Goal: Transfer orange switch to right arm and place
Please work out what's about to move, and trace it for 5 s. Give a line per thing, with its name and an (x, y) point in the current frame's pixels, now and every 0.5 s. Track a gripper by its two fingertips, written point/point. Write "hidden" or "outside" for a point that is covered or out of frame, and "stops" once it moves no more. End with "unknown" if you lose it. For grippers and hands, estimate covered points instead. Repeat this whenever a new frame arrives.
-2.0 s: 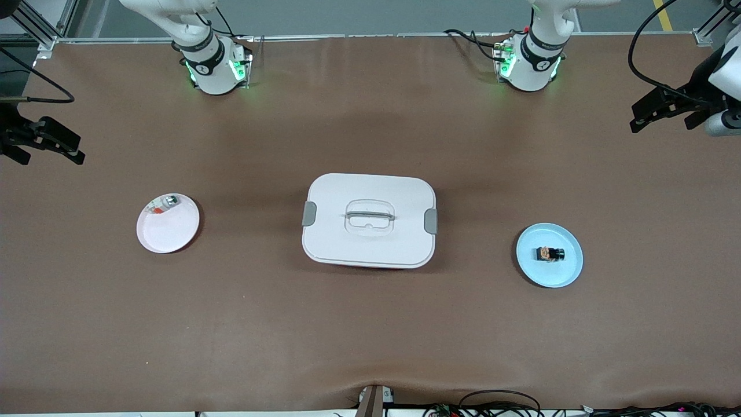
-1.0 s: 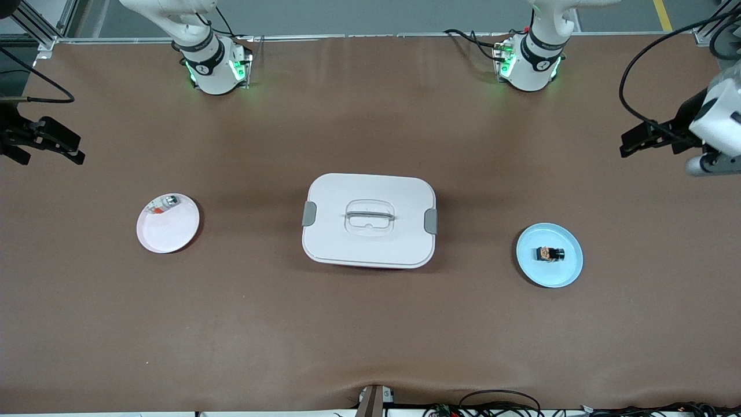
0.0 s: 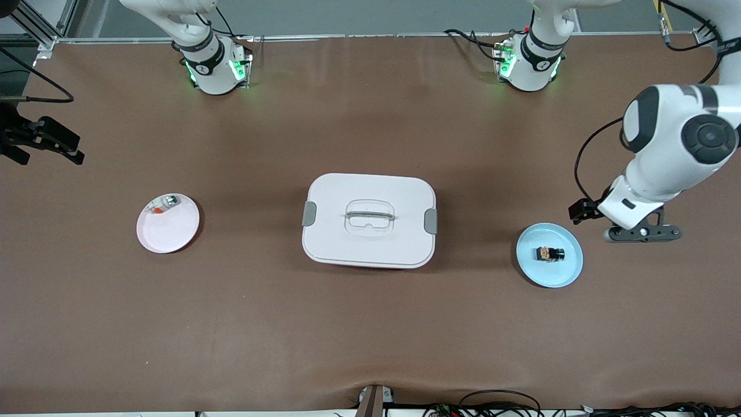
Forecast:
orange and black switch: (550, 254) (550, 254) (550, 254) (550, 254) (550, 254) (549, 253) (544, 250) (523, 240) (502, 230) (459, 218) (395, 204)
robot's left gripper: (577, 222)/(616, 221) (556, 236)/(591, 237) (546, 245)/(579, 246) (541, 250)/(573, 251) (537, 252)/(568, 254) (536, 253)/(566, 255) (539, 256)/(562, 258) (534, 251)/(559, 252) (510, 235)/(534, 230) (448, 225)/(468, 210) (376, 221)/(391, 199)

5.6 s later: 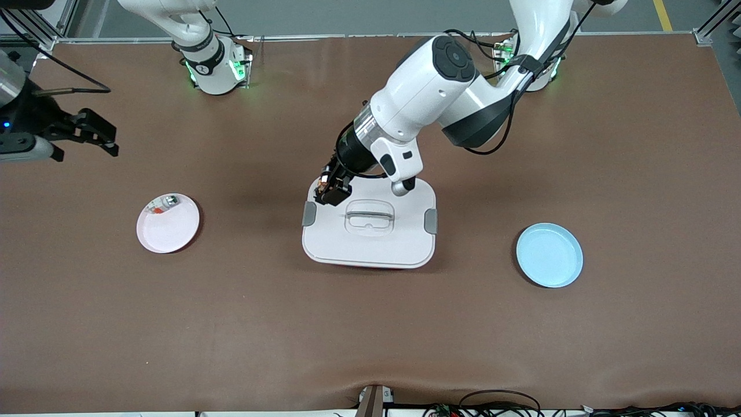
orange and black switch: (324, 188) (320, 176) (320, 169) stops
robot's left gripper: (319, 201)/(325, 175) (319, 181)/(324, 154) (318, 172)/(324, 144) (318, 172)/(324, 144) (318, 173)/(324, 145) (321, 175)/(326, 148) (319, 174)/(324, 147) stops
robot's right gripper: (64, 157)/(114, 152) (121, 141)/(165, 130) (181, 145)/(213, 132) (227, 143)/(249, 133) (291, 137)/(312, 128) (313, 142)/(331, 138) (323, 154)/(340, 152) (321, 161)/(341, 152) (316, 166)/(336, 155) (325, 166)/(333, 161) (325, 166)/(333, 162)

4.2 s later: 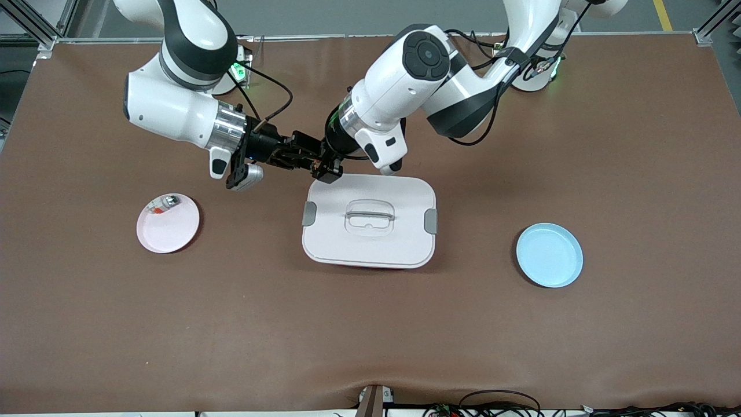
orange and black switch: (318, 163) (317, 163) (317, 164) (294, 167) (258, 174) (203, 186) (163, 202) (150, 215) (159, 218) (167, 221) (169, 220)
robot's left gripper: (316, 176)/(321, 149) (314, 175)/(320, 148) (316, 181)/(323, 145) (352, 203)/(361, 167) (449, 232)/(468, 199) (535, 231)/(568, 205) (577, 226)/(619, 209) (615, 185)/(664, 179) (627, 160)/(678, 155) (628, 159)/(678, 155) (645, 158)/(696, 152)
robot's right gripper: (319, 167)/(334, 159) (325, 166)/(333, 161) (325, 167)/(332, 163) (318, 167)/(326, 163) (263, 171)/(273, 165) (199, 190)/(210, 180) (158, 205)/(166, 193) (136, 231)/(141, 218) (150, 237)/(153, 226) (164, 234)/(167, 223) (169, 227)/(172, 217)

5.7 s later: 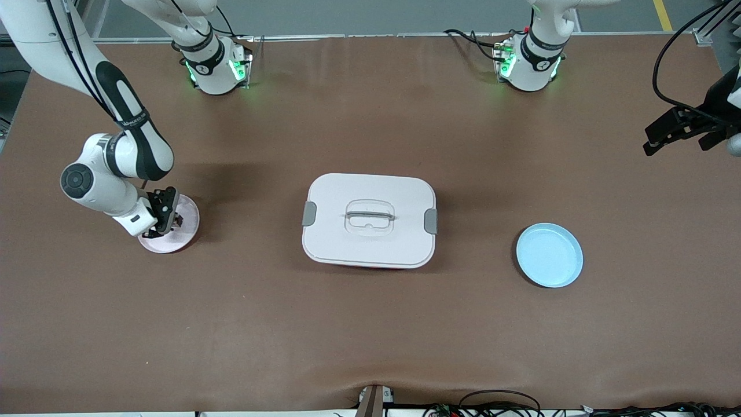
robot's left gripper: (648, 152)/(699, 147) (647, 152)/(699, 147) (648, 152)/(699, 147) (648, 152)/(699, 147) (647, 152)/(698, 147) (642, 152)/(692, 148) (642, 146)/(692, 141) (642, 143)/(692, 138) (633, 143)/(683, 139) (619, 135)/(669, 133) (621, 129)/(671, 128)
robot's right gripper: (168, 228)/(172, 215) (162, 238)/(170, 210) (155, 239)/(162, 209) (152, 231)/(170, 205) (143, 224)/(174, 214) (144, 220)/(175, 217) (143, 216)/(175, 214) (133, 217)/(166, 217) (111, 210)/(149, 210) (77, 174)/(121, 174) (72, 162)/(116, 162)

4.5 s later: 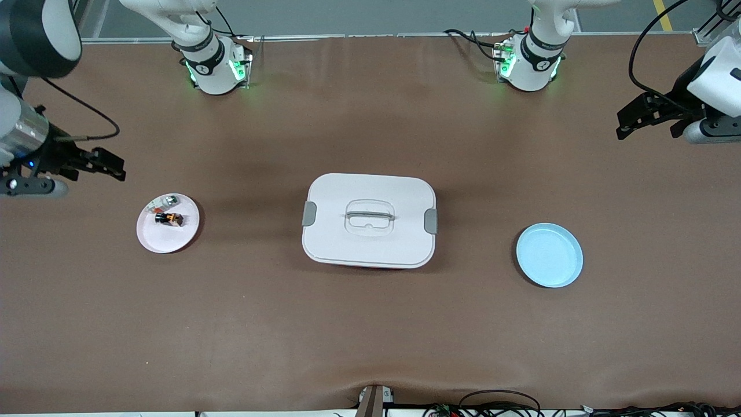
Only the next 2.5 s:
robot's right gripper: (78, 176)/(122, 176) (74, 161)/(117, 161) (46, 161)/(94, 161) (25, 156)/(74, 158) (33, 140)/(80, 141) (35, 136)/(81, 138)

